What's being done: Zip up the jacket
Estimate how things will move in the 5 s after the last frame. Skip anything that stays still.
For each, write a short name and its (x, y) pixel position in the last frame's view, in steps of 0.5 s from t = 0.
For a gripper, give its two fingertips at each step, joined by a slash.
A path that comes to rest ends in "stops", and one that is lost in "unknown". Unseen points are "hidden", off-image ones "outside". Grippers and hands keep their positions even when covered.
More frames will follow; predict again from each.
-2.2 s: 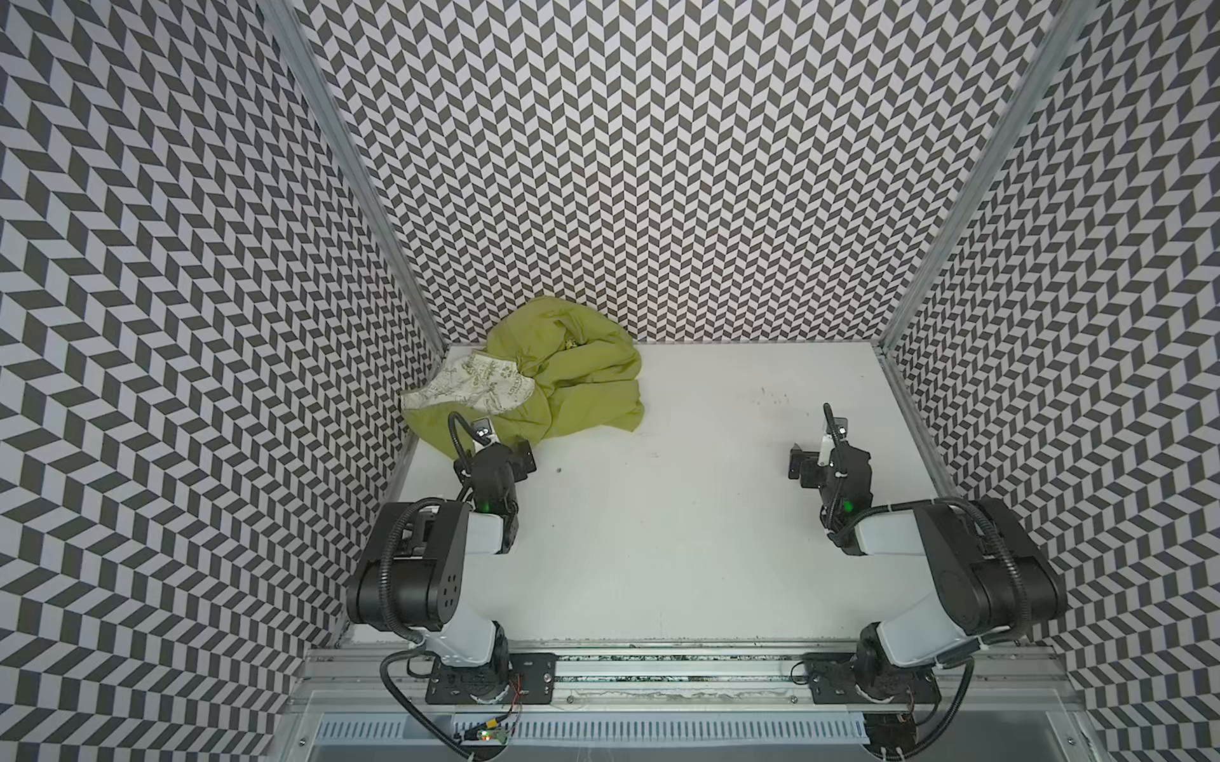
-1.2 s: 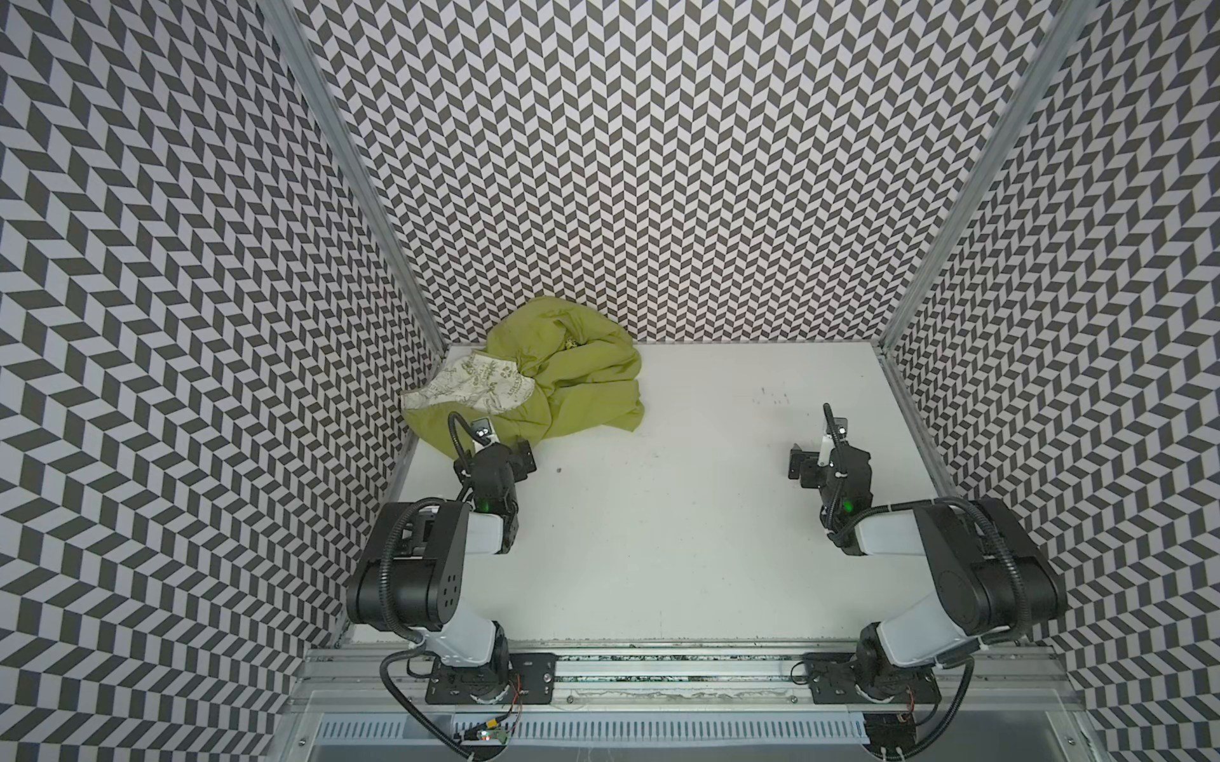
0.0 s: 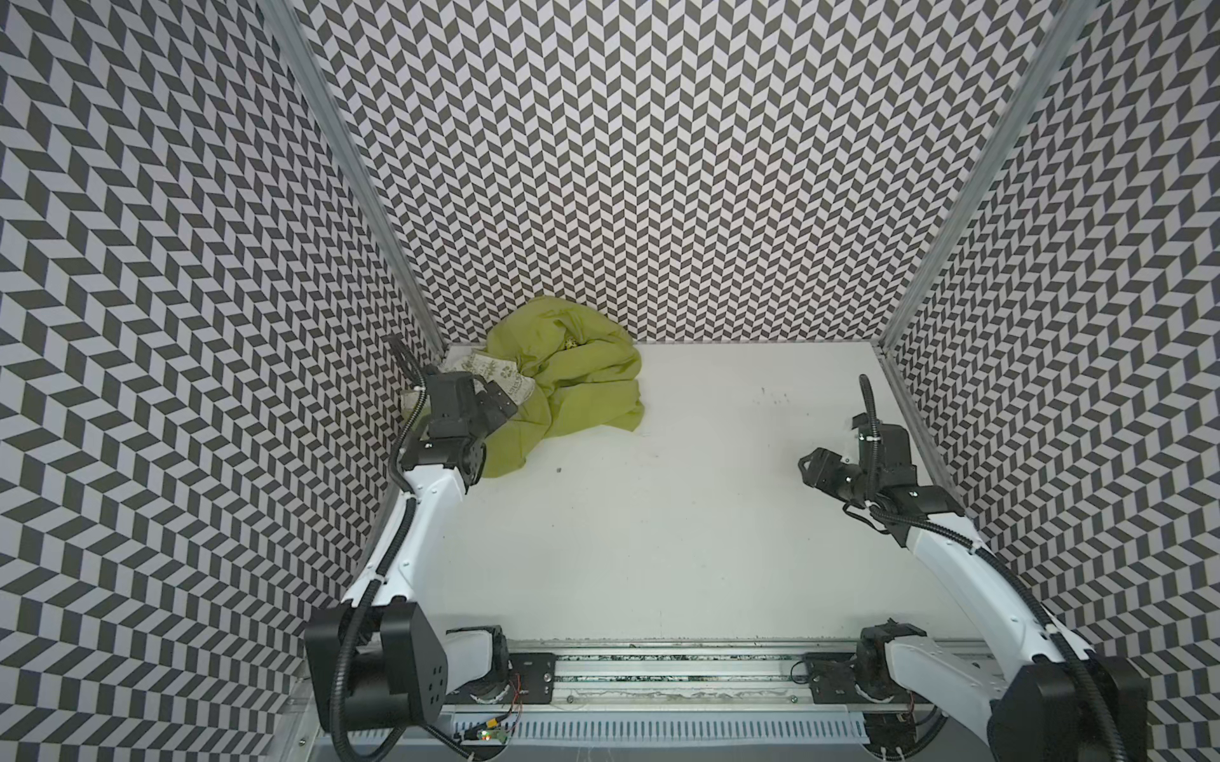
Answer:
green jacket with patterned white lining: (538, 381) (542, 380) (546, 380) (572, 394) (628, 409) (666, 385) (665, 376) (659, 372) (652, 367) (646, 363) (663, 391)
robot's left gripper: (462, 423)/(501, 394) (487, 441)/(521, 416) (517, 451)/(521, 448) (596, 399)/(596, 399) (682, 341)/(683, 341) (719, 279)/(719, 279) (708, 260)/(708, 260) (672, 250)/(672, 250) (653, 245)/(653, 245) (577, 211)/(577, 211) (537, 180)/(537, 180)
robot's right gripper: (803, 461)/(827, 471) (753, 507)/(789, 523) (746, 497)/(767, 504) (740, 477)/(771, 487) (731, 455)/(754, 457) (688, 442)/(712, 436) (699, 420)/(728, 415) (712, 434)/(751, 411) (677, 405)/(698, 388) (704, 358)/(704, 358) (724, 315)/(724, 315)

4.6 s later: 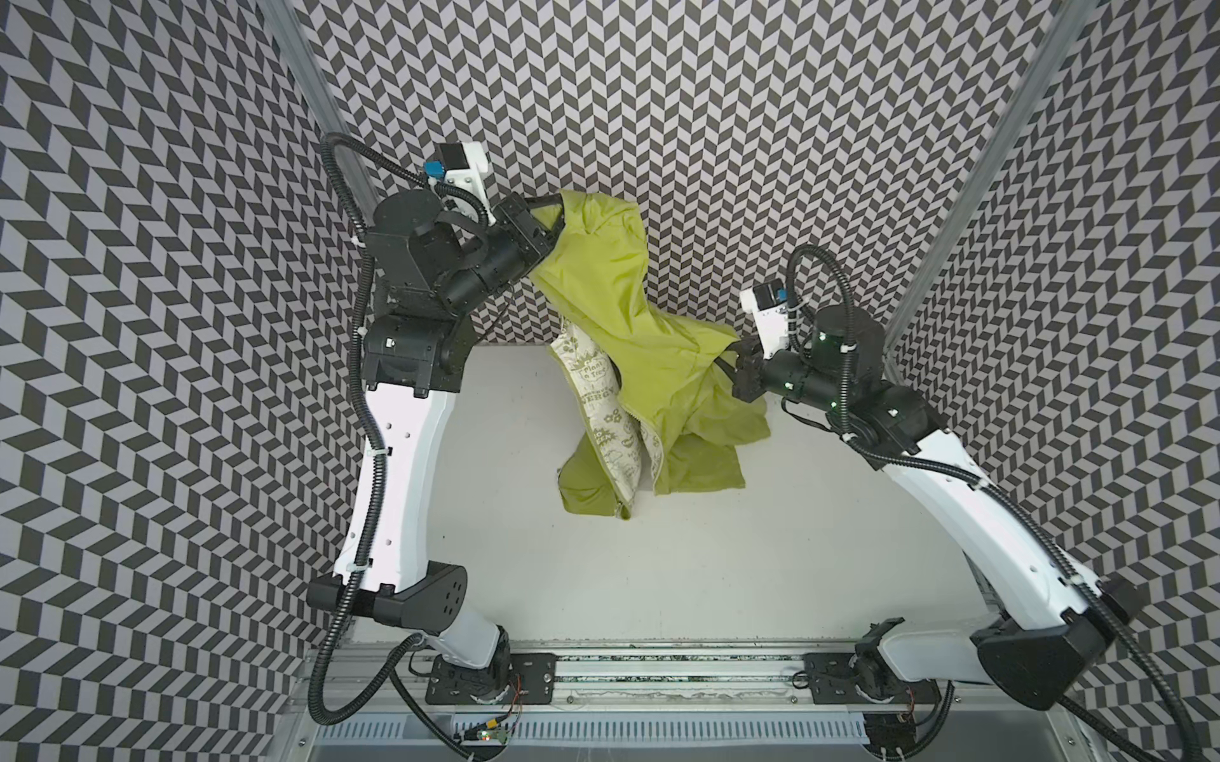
green jacket with patterned white lining: (644, 362) (667, 398) (679, 422) (691, 446) (703, 471) (703, 471) (703, 471) (703, 471) (714, 459) stops
robot's left gripper: (566, 199)/(566, 199) (545, 187)/(545, 187) (616, 258)/(616, 258) (606, 291)/(624, 264) (602, 311)/(634, 285) (612, 457)/(651, 447) (619, 496)/(655, 491) (621, 529)/(654, 531) (647, 521)/(653, 521) (700, 487)/(701, 487) (657, 467)/(681, 462)
robot's right gripper: (710, 350)/(710, 350) (730, 318)/(730, 318) (751, 375)/(751, 375) (776, 370)/(779, 374) (790, 364)/(804, 378) (719, 408)/(739, 410) (726, 410)/(742, 409) (726, 408)/(738, 407) (753, 363)/(753, 363) (758, 295)/(758, 295) (735, 329)/(747, 340)

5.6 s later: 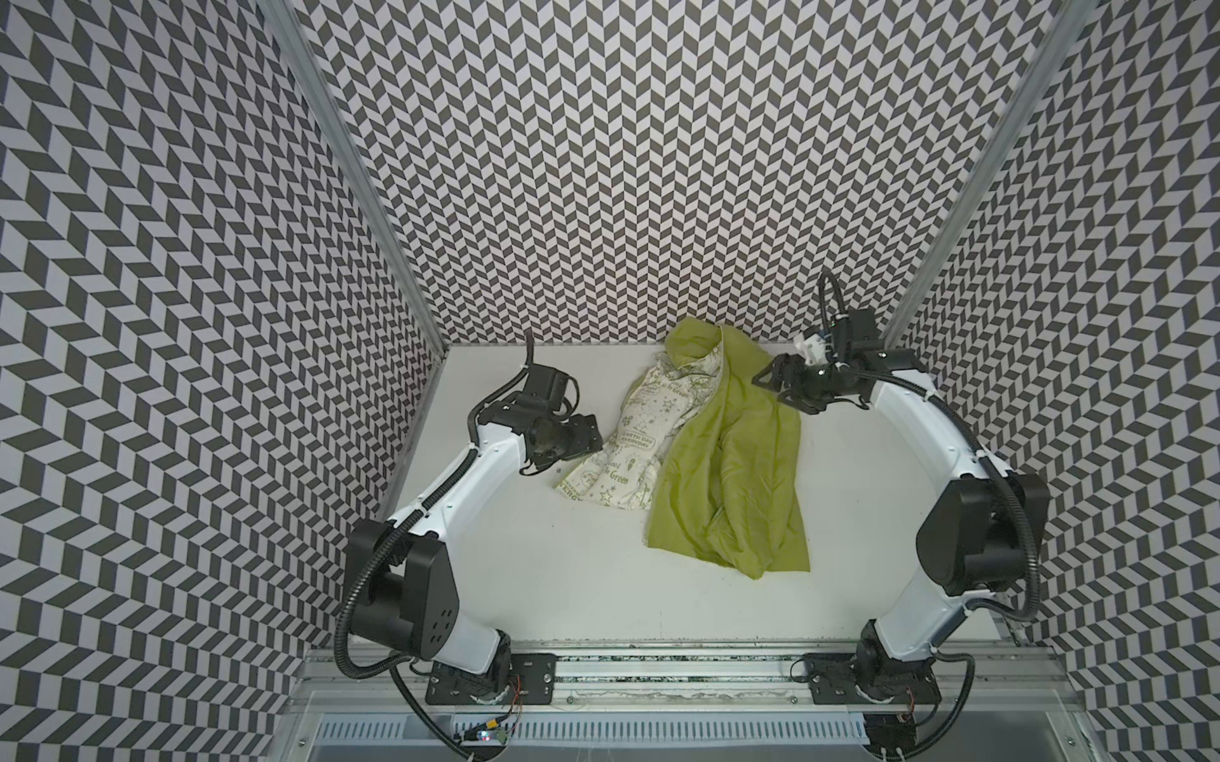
robot's left gripper: (566, 453)/(603, 442) (572, 464)/(596, 455) (598, 453)/(598, 453) (568, 464)/(597, 461) (568, 470)/(593, 471) (590, 476)/(590, 476) (605, 413)/(605, 413) (738, 494)/(761, 499) (664, 460)/(703, 459) (596, 479)/(634, 474) (621, 480)/(647, 478)
robot's right gripper: (754, 380)/(777, 393) (682, 472)/(702, 474) (666, 467)/(683, 470) (656, 467)/(675, 470) (674, 493)/(694, 496) (689, 492)/(702, 492) (739, 466)/(750, 469) (757, 469)/(780, 477) (736, 481)/(767, 494) (688, 452)/(723, 452) (666, 440)/(706, 433)

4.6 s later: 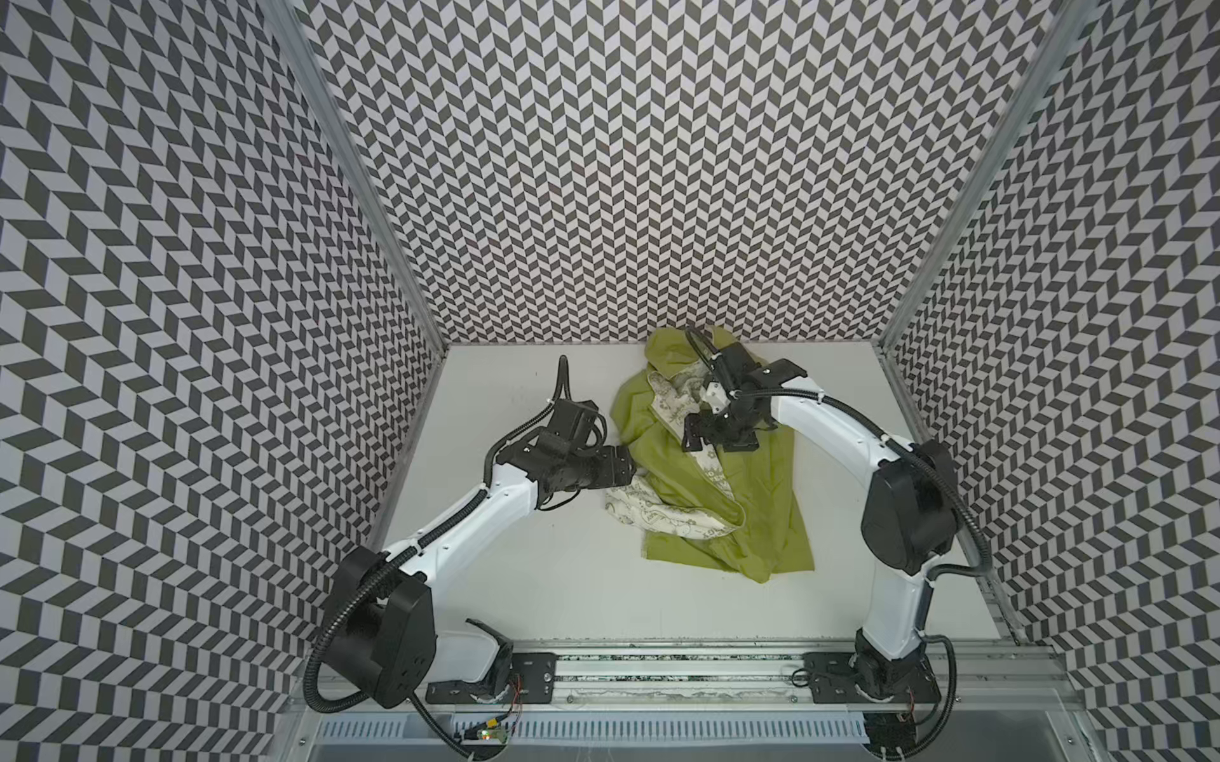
green jacket with patterned white lining: (713, 459) (713, 459) (714, 459) (716, 460) (714, 460) (708, 458) (677, 451) (668, 451) (667, 451) stops
robot's left gripper: (598, 473)/(636, 468) (629, 482)/(648, 481) (642, 503)/(642, 503) (607, 488)/(641, 484) (634, 506)/(649, 505) (630, 494)/(630, 494) (625, 463)/(625, 464) (623, 519)/(654, 544) (576, 500)/(615, 492) (597, 480)/(610, 476) (587, 462)/(588, 462)
robot's right gripper: (684, 447)/(721, 446) (666, 439)/(705, 432) (673, 417)/(685, 416) (661, 378)/(662, 378) (670, 367)/(670, 367) (646, 342)/(646, 342) (640, 320)/(642, 326) (698, 339)/(711, 359) (691, 395)/(717, 404) (696, 419)/(709, 423) (737, 425)/(737, 425)

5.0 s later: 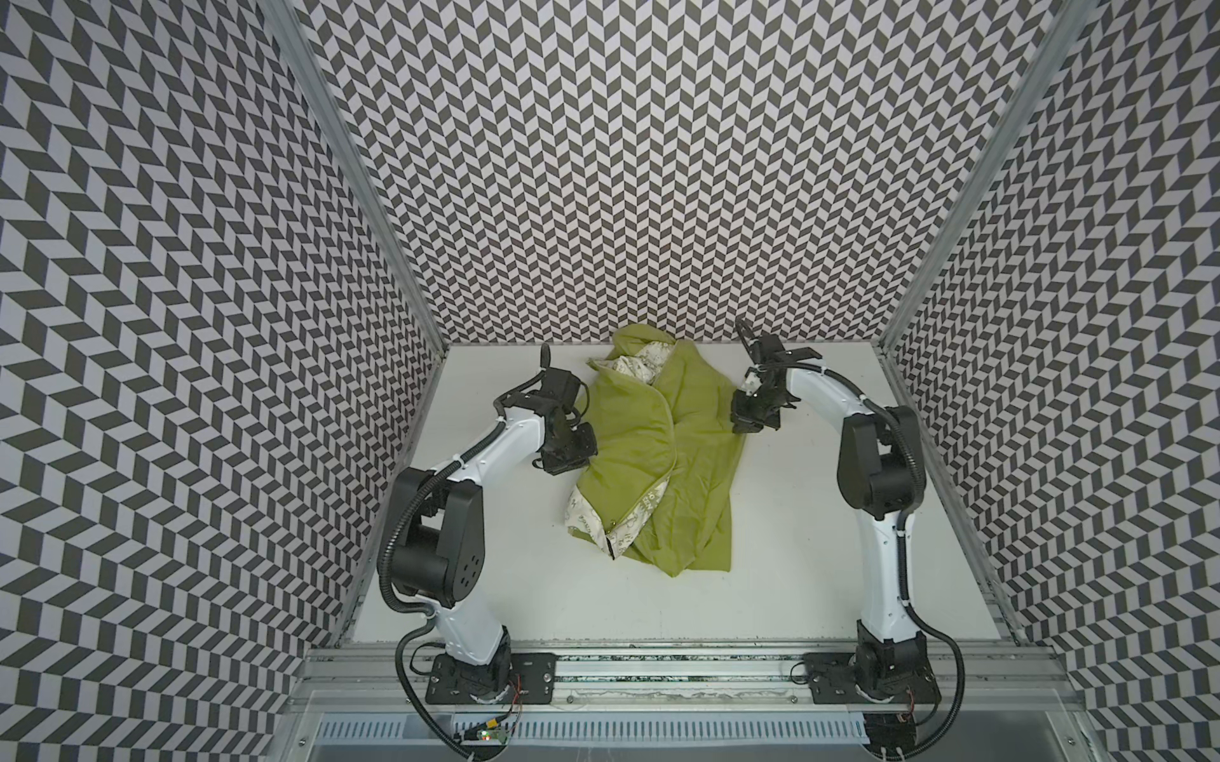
robot's left gripper: (587, 462)/(588, 462) (595, 478)/(595, 478) (624, 497)/(624, 497) (621, 495)/(621, 495) (584, 479)/(584, 479) (578, 477)/(578, 477) (575, 479)/(579, 476) (576, 486)/(595, 474) (587, 491)/(592, 488) stops
robot's right gripper: (737, 425)/(737, 425) (701, 411)/(726, 419) (687, 407)/(713, 415) (700, 426)/(700, 426) (744, 400)/(744, 400) (791, 393)/(791, 393) (795, 385)/(817, 395) (679, 437)/(703, 438) (672, 463)/(693, 465) (677, 466)/(680, 466) (703, 473)/(703, 473)

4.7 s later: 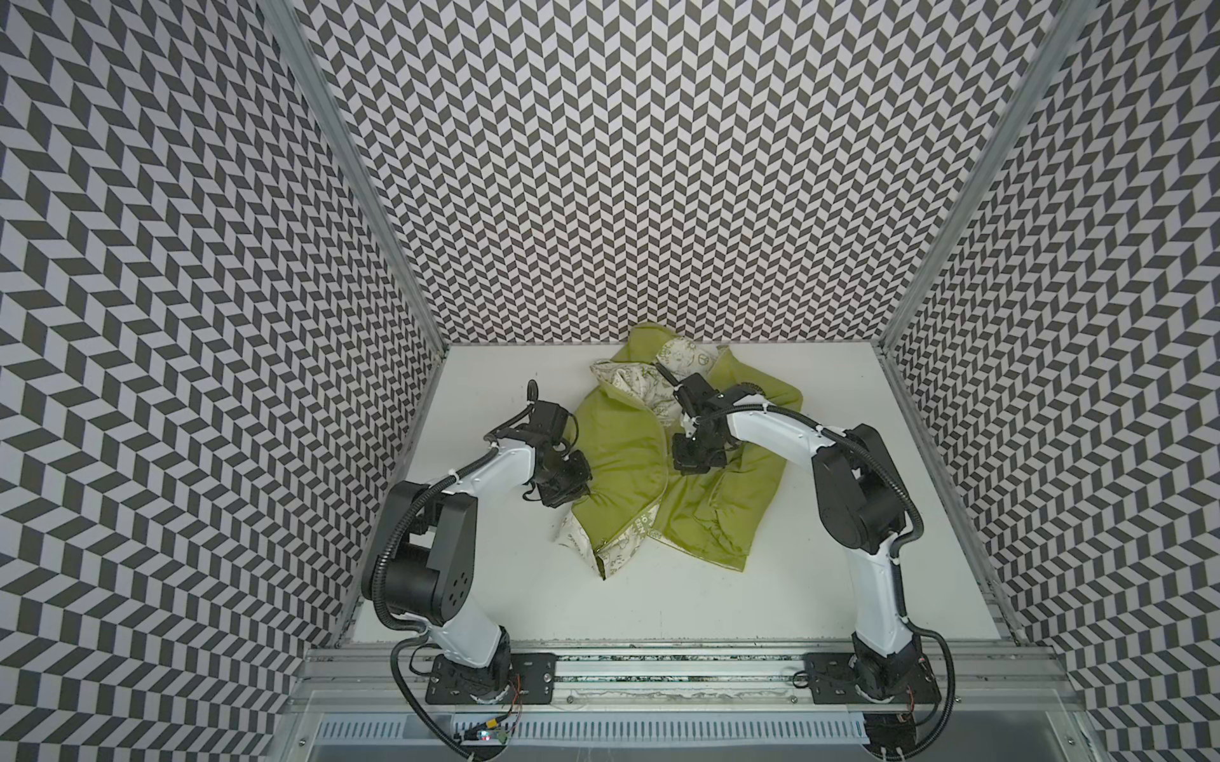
green jacket with patterned white lining: (673, 451) (673, 454) (675, 456) (677, 457) (682, 456) (690, 453) (694, 457) stops
robot's left gripper: (588, 492)/(589, 491) (587, 488)/(587, 488) (586, 489)/(586, 489) (576, 495)/(593, 479) (586, 482)/(612, 468) (643, 506)/(671, 499) (671, 497)/(698, 491) (688, 500)/(710, 495) (707, 487)/(707, 487) (721, 448)/(731, 445) (609, 499)/(641, 492)
robot's right gripper: (683, 468)/(683, 468) (720, 462)/(720, 462) (749, 477)/(751, 477) (763, 487)/(792, 488) (758, 530)/(769, 532) (850, 485)/(856, 489) (783, 481)/(810, 491) (731, 534)/(755, 540) (755, 537)/(755, 537) (778, 522)/(784, 523) (763, 507)/(792, 512)

